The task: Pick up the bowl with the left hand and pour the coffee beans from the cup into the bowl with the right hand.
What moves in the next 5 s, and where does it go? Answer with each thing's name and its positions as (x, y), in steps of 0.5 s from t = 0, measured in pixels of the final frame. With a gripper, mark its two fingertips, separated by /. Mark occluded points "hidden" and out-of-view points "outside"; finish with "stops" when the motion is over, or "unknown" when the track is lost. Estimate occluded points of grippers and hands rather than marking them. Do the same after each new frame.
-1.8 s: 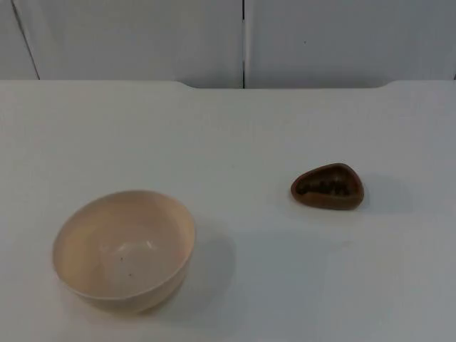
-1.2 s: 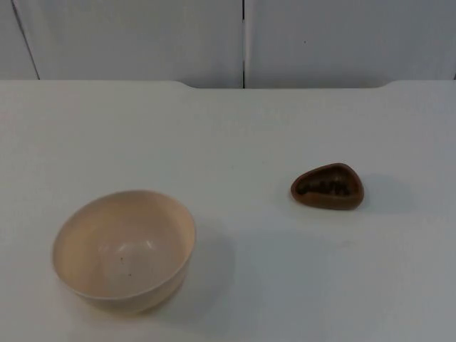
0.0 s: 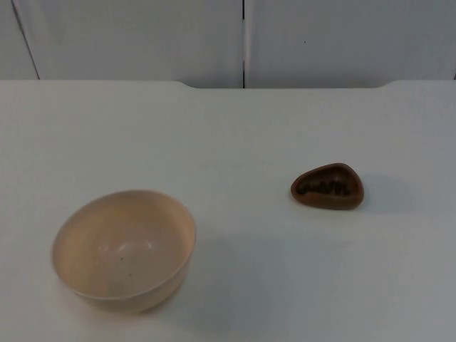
robot's left gripper: outside outside outside outside/(37, 86) outside/(69, 117) outside/(67, 137) (13, 176)/(87, 163) (3, 229)/(78, 216) (34, 257)/(102, 244) (8, 250)/(74, 228) (24, 261)/(89, 242)

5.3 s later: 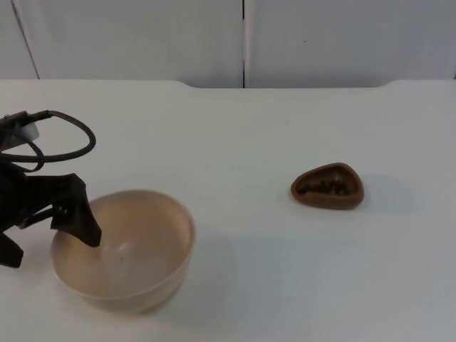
pale pink bowl: (124, 251) (124, 251) (140, 241) (156, 232) (172, 222) (212, 218) (212, 218) (214, 218) (215, 220) stops
robot's left gripper: (24, 258)/(87, 241) (43, 252)/(72, 243) (58, 246)/(59, 246) (61, 218)/(62, 218) (116, 218)/(117, 218) (153, 207)/(154, 207) (153, 207)/(154, 207) (155, 208)/(156, 208) (156, 213)/(157, 213) stops

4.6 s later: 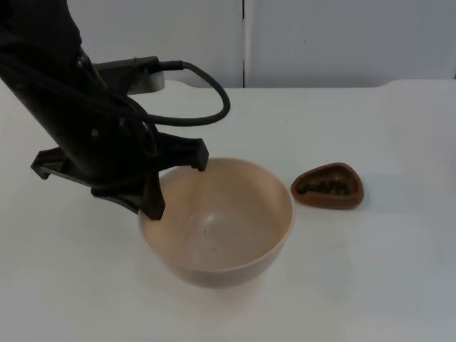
pale pink bowl: (216, 222) (216, 222) (216, 221) (217, 220) (218, 219) (219, 217) (219, 216) stops
brown wooden cup: (328, 187) (328, 187) (328, 187) (328, 187) (328, 187) (328, 187) (328, 187) (328, 187) (330, 185) (331, 183) (334, 174)
dark coffee beans: (326, 188) (326, 188) (326, 188) (326, 188) (326, 188) (326, 188) (326, 188) (326, 188) (325, 187) (325, 185) (326, 177)
robot's right gripper: outside outside outside (366, 53)/(428, 46) (338, 106)/(394, 96) (331, 152)/(377, 141) (336, 170)/(380, 160) (335, 190)/(378, 184) (333, 188)/(374, 184) (345, 187)/(361, 185) (350, 176)/(358, 175)

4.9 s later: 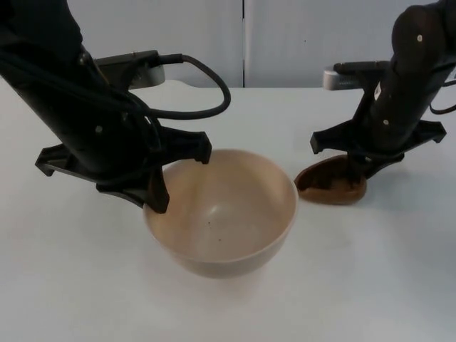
brown wooden cup: (332, 181) (339, 145) (347, 109) (341, 92) (333, 80) (324, 68) (302, 59) (281, 49) (280, 40) (273, 37) (262, 36)
dark coffee beans: (325, 184) (331, 149) (338, 114) (331, 100) (321, 90) (311, 81) (290, 76) (268, 71) (265, 73) (247, 126) (221, 214)
robot's right gripper: (350, 176)/(358, 175) (351, 176)/(359, 175) (362, 120)/(370, 119) (413, 39)/(423, 37) (387, 48)/(397, 46) (343, 48)/(353, 43) (313, 43)/(322, 34) (293, 16)/(301, 5) (283, 6)/outside outside outside

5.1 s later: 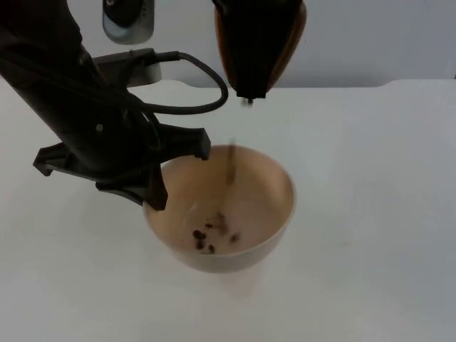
pale pink bowl: (219, 208) (220, 208) (220, 208) (221, 207) (221, 207) (220, 207) (192, 191) (153, 171) (160, 188) (161, 182) (162, 180)
brown wooden cup: (259, 36) (273, 36) (287, 37) (301, 38) (296, 77) (309, 81) (321, 89) (329, 116) (313, 167) (311, 193) (311, 206)
dark coffee beans: (215, 232) (214, 233) (212, 235) (211, 237) (211, 237) (211, 237) (185, 220) (151, 198) (161, 212) (163, 206) (164, 204)
robot's left gripper: (159, 203)/(160, 203) (159, 203)/(160, 203) (159, 203)/(160, 203) (161, 203)/(162, 203) (161, 203)/(162, 203) (161, 203)/(162, 203) (154, 199)/(155, 199) (97, 180)/(98, 180) (110, 197)/(111, 197) (114, 192)/(115, 192) (115, 193)/(115, 193)
robot's right gripper: (256, 2)/outside (255, 2)/outside (258, 4)/outside (304, 5)/outside (313, 49)/(321, 39) (320, 70)/(328, 66) (343, 57)/(352, 54) (348, 112)/(357, 111) (335, 162)/(343, 161) (331, 188)/(340, 188) (331, 200)/(339, 199)

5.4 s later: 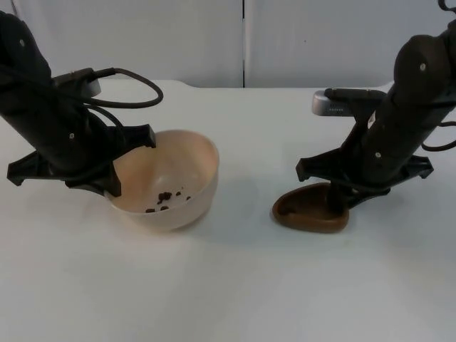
robot's left gripper: (115, 194)/(115, 194) (96, 208)/(133, 198) (80, 126)/(128, 112) outside outside outside outside outside outside outside outside
robot's right gripper: (334, 206)/(342, 206) (324, 209)/(354, 208) (318, 141)/(359, 140) outside outside outside outside outside outside outside outside

